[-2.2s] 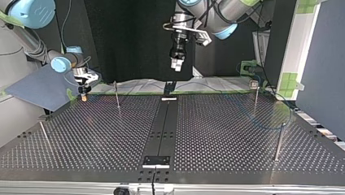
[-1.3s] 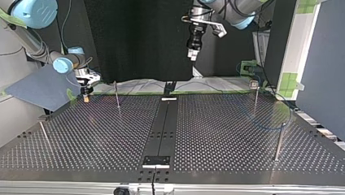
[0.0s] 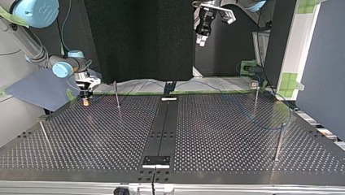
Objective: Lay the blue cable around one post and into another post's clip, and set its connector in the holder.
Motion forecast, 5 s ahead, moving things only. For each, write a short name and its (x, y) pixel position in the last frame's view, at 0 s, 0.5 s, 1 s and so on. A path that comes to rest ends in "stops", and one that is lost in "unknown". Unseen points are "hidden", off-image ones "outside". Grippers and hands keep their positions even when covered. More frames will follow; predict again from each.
blue cable: (212, 88) (211, 88) (206, 90) (200, 92) (194, 95) (172, 73) (156, 60) (150, 66) (148, 72) stops
robot's right gripper: (89, 102) (87, 106) (87, 109) (83, 111) (78, 114) (69, 116) (59, 113) (45, 112) (43, 108) (37, 109) (41, 110)

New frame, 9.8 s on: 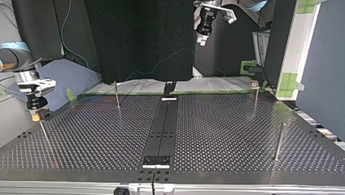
robot's left gripper: (200, 43) (201, 43) (201, 43) (193, 46) (179, 46) (165, 39) (160, 40) (159, 46) (156, 45) (156, 44) (152, 40)

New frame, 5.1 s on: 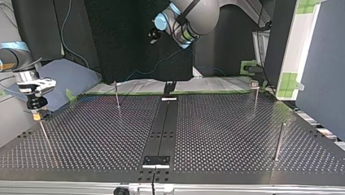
robot's left gripper: (151, 39) (157, 45) (156, 46) (144, 59) (143, 72) (136, 76) (146, 82) (154, 73) (134, 65) (134, 67) (128, 71)

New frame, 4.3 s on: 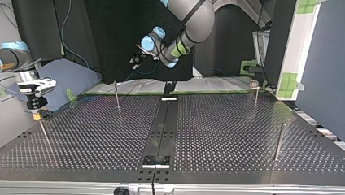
robot's left gripper: (132, 65) (132, 68) (131, 72) (140, 69) (137, 68) (134, 70) (134, 73) (132, 75) stops

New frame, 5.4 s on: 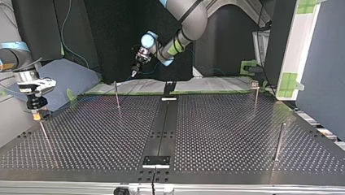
blue cable: (147, 73) (148, 82) (149, 90) (150, 95) (149, 97) (150, 101) (152, 101) (154, 101) (155, 102) (153, 97) (151, 90)
robot's left gripper: (133, 76) (132, 79) (146, 91) (153, 98) (147, 98) (154, 104) (167, 113) (171, 114) (185, 117) (191, 113) (196, 103)

